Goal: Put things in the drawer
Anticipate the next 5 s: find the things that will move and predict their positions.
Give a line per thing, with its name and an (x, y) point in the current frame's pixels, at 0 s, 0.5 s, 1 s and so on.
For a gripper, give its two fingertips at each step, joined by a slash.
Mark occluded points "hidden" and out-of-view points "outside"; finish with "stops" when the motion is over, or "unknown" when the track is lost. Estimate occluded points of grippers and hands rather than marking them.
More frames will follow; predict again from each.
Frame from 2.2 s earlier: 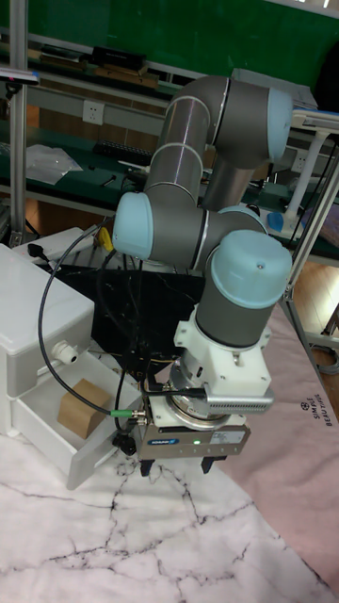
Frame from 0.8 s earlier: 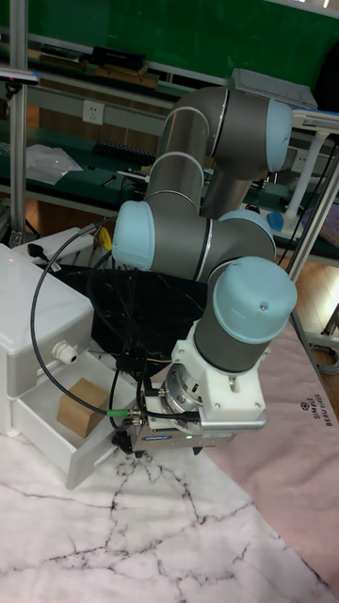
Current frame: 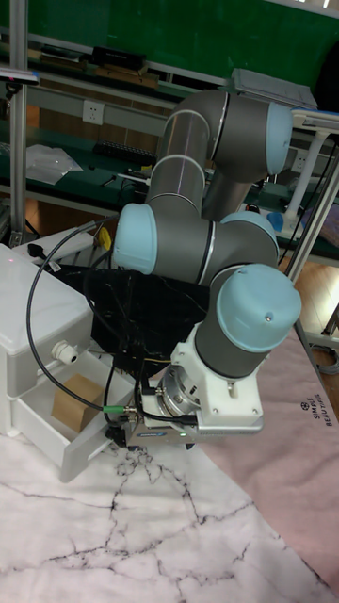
white plastic drawer with black knob: (69, 413) (66, 410) (62, 407) (58, 404) (53, 401) (47, 396) (42, 392) (38, 389) (35, 386) (33, 384) (33, 384)
brown cardboard block: (77, 403) (74, 399) (69, 397) (65, 394) (60, 391) (55, 387) (49, 383) (45, 380) (42, 378) (40, 376) (39, 376)
two-finger robot gripper: (132, 451)/(188, 449) (128, 447)/(183, 447) (123, 443)/(178, 444) (118, 439)/(172, 441) (112, 435)/(166, 437) (105, 428)/(158, 431) (98, 421)/(150, 425) (91, 415)/(143, 420) (86, 410)/(138, 416) (82, 407)/(134, 412) (82, 404)/(132, 410)

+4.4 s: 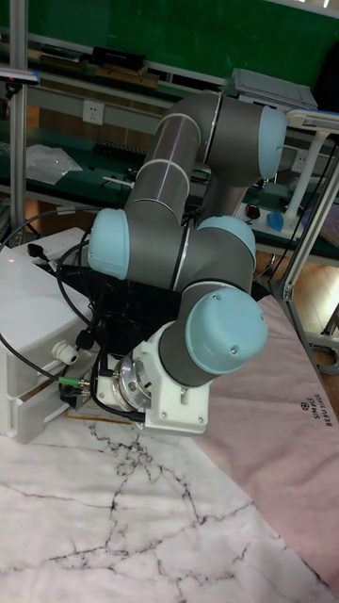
white plastic drawer with black knob: (33, 384) (33, 384) (32, 383) (31, 383) (31, 382) (29, 381) (28, 380) stops
two-finger robot gripper: (83, 407)/(134, 413) (82, 405)/(133, 411) (81, 402)/(131, 409) (80, 400)/(130, 406) (78, 398)/(127, 405) (76, 395)/(125, 403) (74, 392)/(123, 401) (73, 389)/(121, 399) (71, 387)/(119, 398) (69, 389)/(117, 399) (67, 391)/(115, 401)

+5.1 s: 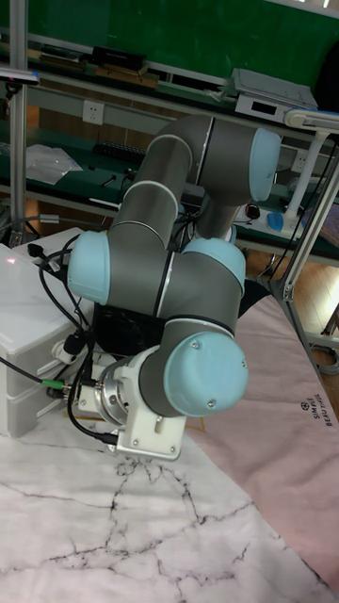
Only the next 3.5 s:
two-finger robot gripper: (66, 392)/(115, 401) (66, 390)/(114, 400) (70, 392)/(119, 401) (85, 396)/(134, 404) (123, 403)/(169, 409) (160, 411)/(204, 415) (154, 416)/(184, 419) (149, 422)/(165, 423)

